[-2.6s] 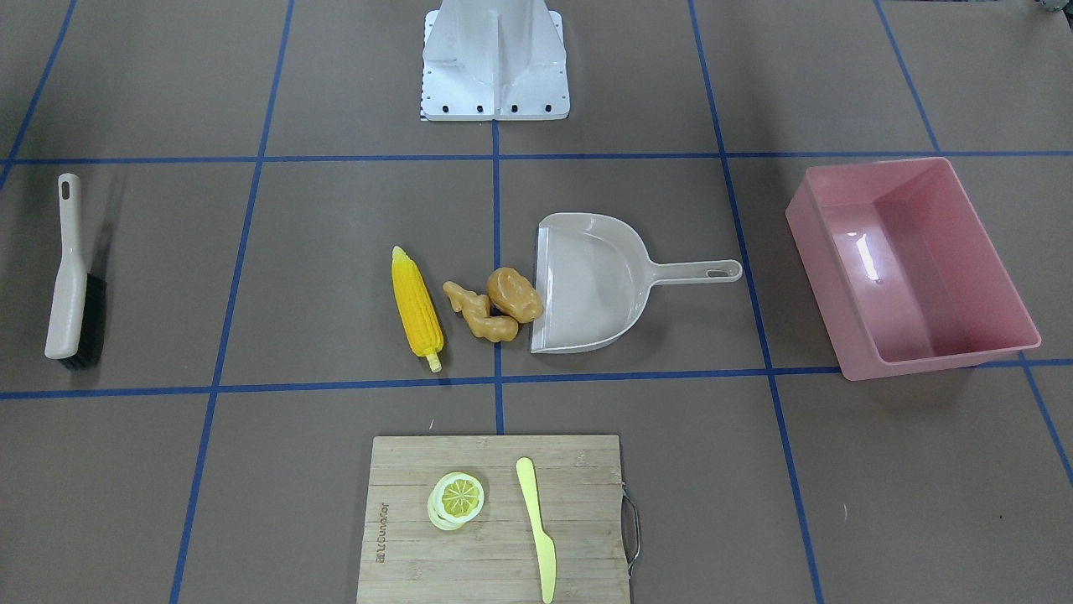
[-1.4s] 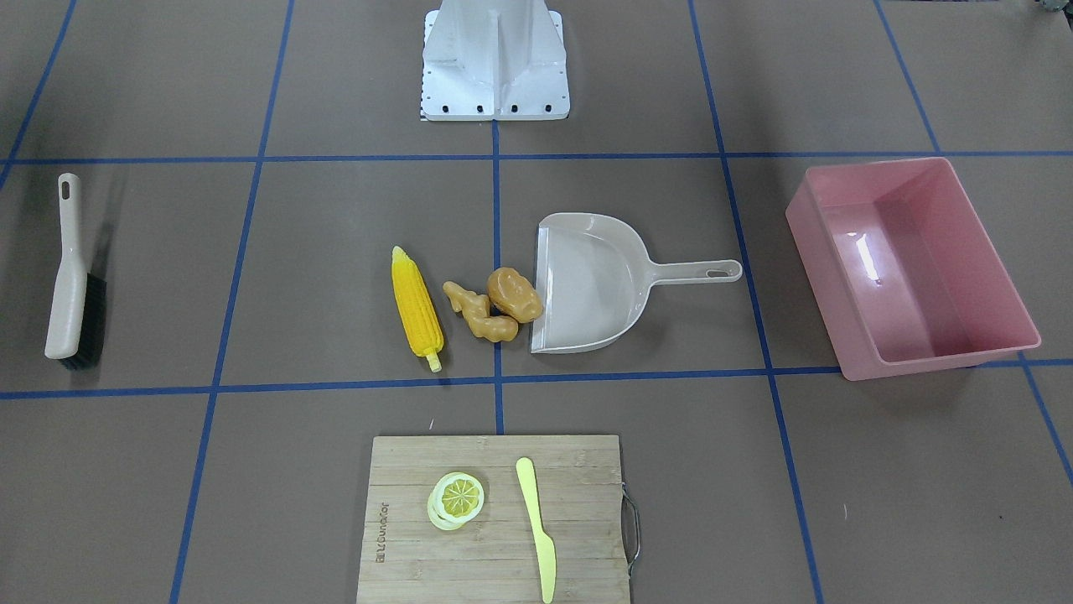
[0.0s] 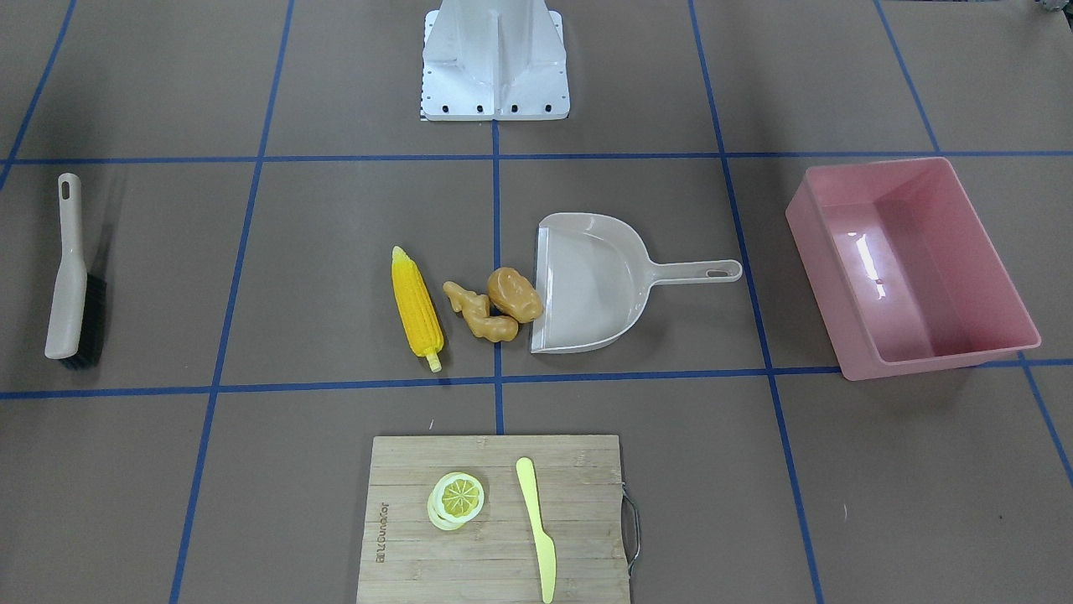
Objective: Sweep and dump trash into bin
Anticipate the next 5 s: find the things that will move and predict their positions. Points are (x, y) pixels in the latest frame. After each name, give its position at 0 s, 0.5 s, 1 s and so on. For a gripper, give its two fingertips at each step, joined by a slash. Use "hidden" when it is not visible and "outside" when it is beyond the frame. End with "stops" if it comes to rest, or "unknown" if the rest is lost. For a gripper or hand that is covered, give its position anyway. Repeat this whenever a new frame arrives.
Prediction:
white brush with black bristles: (72, 285) (72, 285) (72, 285) (72, 285) (72, 285) (72, 285) (71, 286) (68, 287) (66, 288) (92, 292) (129, 296)
robot's left gripper: outside outside outside outside/(1010, 224) (987, 266)/(919, 228) (878, 276)/(826, 225) (789, 263)/(755, 209) (742, 274)/(718, 217) (724, 304)/(710, 248) (705, 320)/(694, 265) (695, 322)/(687, 268)
robot's right gripper: outside outside (88, 179)/(24, 181) (94, 196)/(32, 199) (87, 209)/(24, 211) (96, 226)/(32, 229) (108, 224)/(49, 227) (100, 224)/(67, 226) (91, 225)/(73, 226) (90, 220)/(72, 222) (123, 215)/(104, 217)

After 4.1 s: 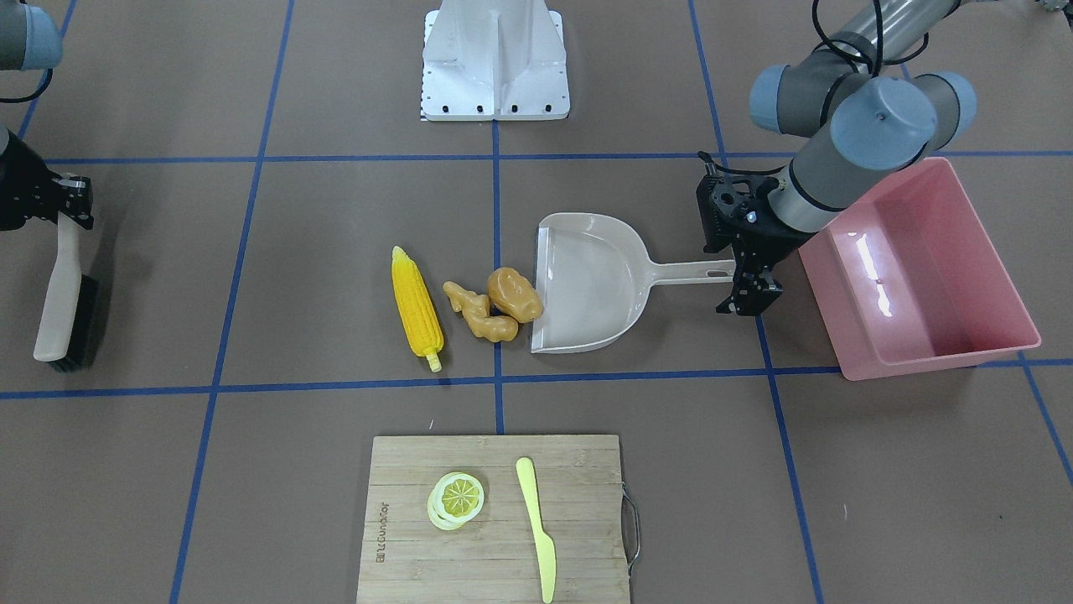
white brush with black bristles: (65, 289) (103, 293) (140, 297) (195, 291) (256, 281) (318, 270) (363, 267) (406, 264) (455, 257) (503, 250) (538, 245)
yellow corn cob: (416, 307) (416, 307) (416, 307) (416, 307) (416, 307) (416, 307) (428, 304) (447, 300) (493, 296) (538, 292) (571, 289)
tan ginger root: (480, 314) (480, 314) (480, 314) (480, 314) (480, 314) (480, 314) (480, 314) (487, 313) (528, 308) (569, 302) (600, 298)
brown potato: (515, 294) (515, 294) (515, 294) (515, 294) (515, 294) (515, 294) (515, 294) (519, 291) (548, 273) (578, 255) (599, 242)
robot's left gripper: (718, 313)/(705, 257) (700, 321)/(691, 266) (695, 322)/(687, 269) (693, 321)/(685, 268) (688, 319)/(678, 266) stops
robot's right gripper: (89, 225)/(72, 227) (95, 216)/(78, 217) (140, 219)/(121, 222) (239, 216)/(219, 219) (277, 195)/(258, 198) (312, 203)/(294, 205) (357, 219)/(341, 221) (402, 210)/(386, 212) (453, 211)/(437, 213) (507, 203)/(492, 205) (548, 188)/(533, 191)

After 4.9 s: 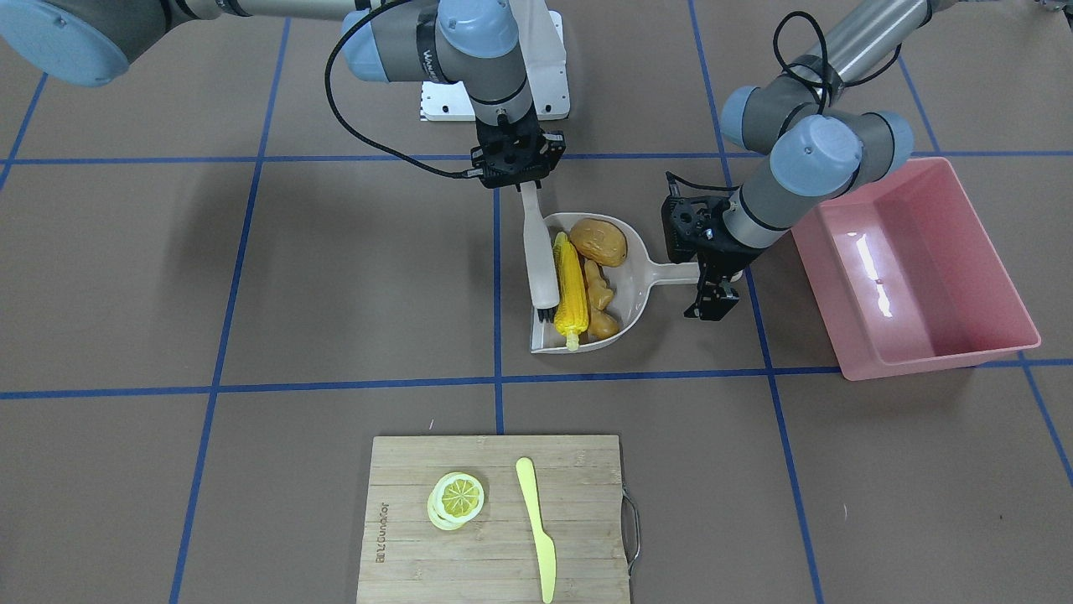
white brush with black bristles: (538, 245) (538, 244) (538, 243) (504, 256) (468, 263) (428, 256) (388, 249) (362, 242) (371, 244) (421, 265) (467, 267)
yellow corn cob: (570, 289) (574, 289) (578, 289) (578, 289) (567, 288) (529, 286) (490, 285) (466, 284) (463, 285) (468, 285) (507, 281)
robot's left gripper: (684, 318)/(674, 267) (684, 319)/(675, 267) (686, 321)/(676, 270) (687, 322)/(677, 271) (686, 317)/(678, 274) (686, 299)/(683, 280) stops
robot's right gripper: (538, 191)/(522, 194) (572, 179)/(556, 183) (546, 186)/(531, 190) (516, 192)/(500, 195) (476, 210)/(460, 214) (420, 203)/(402, 207) (367, 185)/(348, 188) (366, 175)/(349, 177) (363, 182)/(345, 182) (419, 211)/(402, 212) (468, 216)/(452, 219)

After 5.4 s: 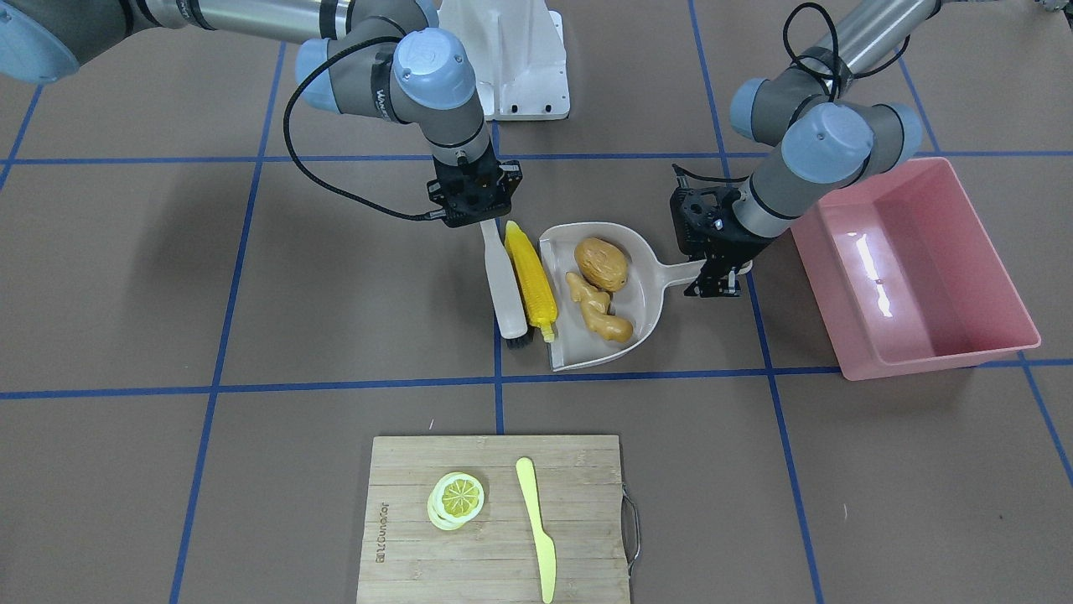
white brush with black bristles: (503, 273) (526, 281) (545, 275) (539, 275) (518, 278) (484, 283) (449, 289) (354, 265) (275, 257) (207, 261) (138, 264)
white dustpan: (614, 290) (614, 290) (615, 290) (615, 289) (613, 286) (604, 279) (595, 272) (615, 268) (700, 256) (833, 238) (966, 220)
yellow corn cob: (530, 280) (552, 272) (565, 272) (568, 269) (564, 264) (554, 255) (545, 245) (564, 244) (654, 239) (798, 232) (941, 225)
tan ginger root: (599, 310) (600, 310) (611, 309) (614, 308) (611, 305) (603, 297) (595, 289) (620, 286) (709, 272) (846, 249) (983, 226)
brown potato: (602, 262) (603, 261) (609, 259) (610, 258) (608, 254) (600, 246) (592, 238) (612, 232) (690, 218) (811, 198) (933, 179)
robot's left gripper: (683, 297)/(679, 279) (684, 298)/(679, 279) (685, 297)/(681, 279) (686, 298)/(682, 280) (686, 298)/(682, 280) (681, 292)/(678, 274) (666, 285)/(662, 267) (670, 279)/(664, 261) (752, 259)/(740, 240) (893, 219)/(874, 202) (1000, 177)/(978, 164)
robot's right gripper: (494, 215)/(479, 219) (527, 223)/(512, 227) (554, 213)/(539, 217) (559, 211)/(544, 215) (532, 202)/(517, 205) (488, 210)/(473, 212) (464, 219)/(448, 221) (399, 203)/(384, 205) (233, 168)/(217, 171) (126, 173)/(109, 176) (133, 199)/(116, 200)

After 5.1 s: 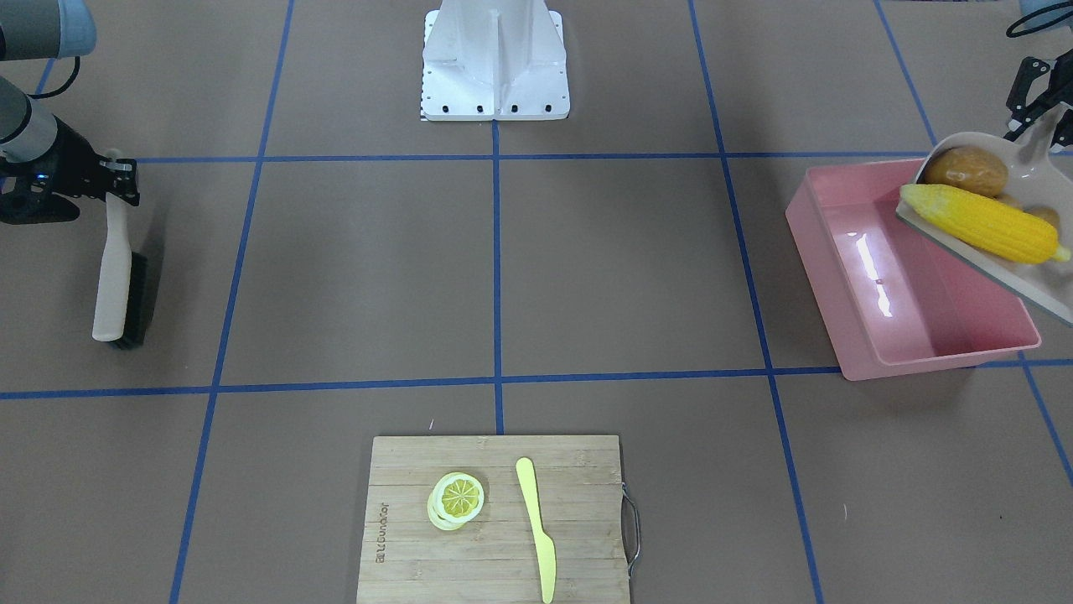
white brush with black bristles: (119, 265) (129, 272) (139, 279) stops
white dustpan: (1004, 215) (1020, 200) (1036, 185) (1040, 194) (1038, 199) (1022, 192) (986, 194) (900, 220) (801, 250) (693, 283) (615, 307)
yellow corn cob: (982, 223) (996, 211) (1009, 200) (1013, 213) (999, 237) (939, 286) (897, 320) stops
tan ginger root: (1023, 220) (1033, 200) (1043, 180) (1049, 191) (1033, 212) (966, 255) (917, 285) stops
brown potato: (967, 173) (990, 159) (1013, 146) (1017, 158) (994, 177) (906, 217) (843, 245) hidden hidden hidden (843, 245)
robot's left gripper: (1017, 166)/(995, 153) (1038, 139)/(1017, 128) outside/(1062, 110) outside outside outside outside (1058, 183)/(1040, 164) (839, 253)/(832, 233) (695, 288)/(694, 257) (709, 290)/(705, 232)
robot's right gripper: (137, 202)/(120, 203) (156, 220)/(139, 221) (166, 222)/(135, 223) (169, 219)/(122, 222) (87, 231)/(20, 232) outside outside outside outside outside outside

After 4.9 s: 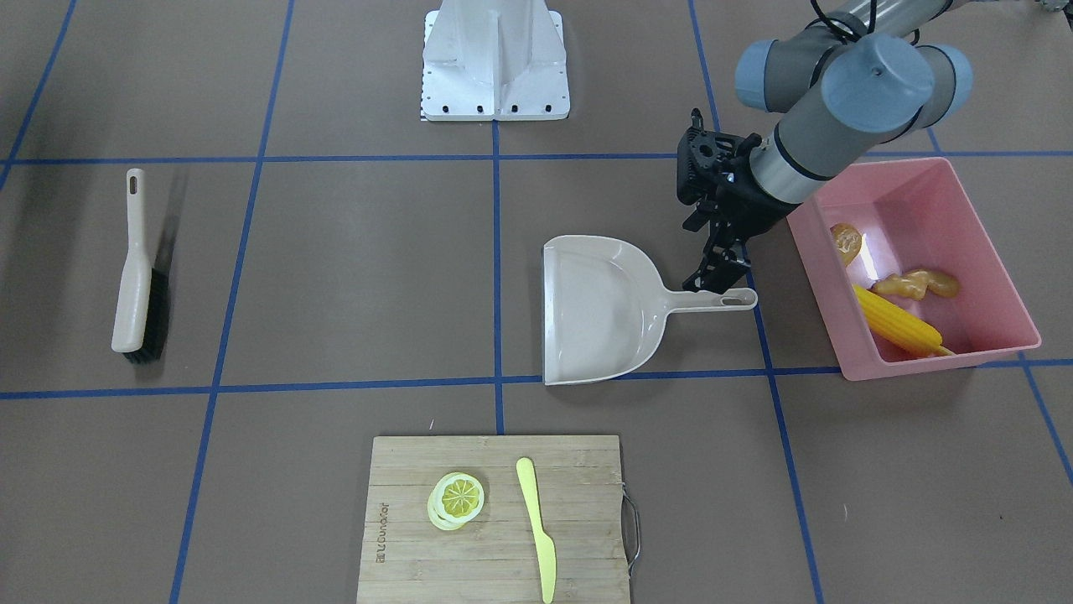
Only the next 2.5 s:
robot's left gripper: (687, 292)/(686, 235) (845, 291)/(811, 234) (1071, 239)/(1004, 204) outside outside outside

